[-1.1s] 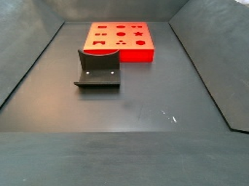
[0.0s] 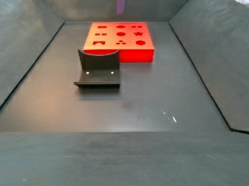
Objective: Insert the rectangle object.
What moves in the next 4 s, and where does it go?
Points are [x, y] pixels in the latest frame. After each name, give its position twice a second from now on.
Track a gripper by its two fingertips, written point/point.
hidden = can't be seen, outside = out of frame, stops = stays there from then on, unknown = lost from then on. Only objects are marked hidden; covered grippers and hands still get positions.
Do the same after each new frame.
purple rectangular peg: [121, 2] [112, 9] [106, 10] [105, 10] [104, 10] [102, 10] [101, 12] [102, 16] [102, 18]
robot gripper: outside [116, 2]/[108, 1] [110, 3]/[103, 2] [107, 4]/[102, 2] [104, 4]/[103, 2] [101, 4]/[102, 2] [100, 7]/[102, 5] [102, 11]/[103, 8] [102, 14]/[103, 11]

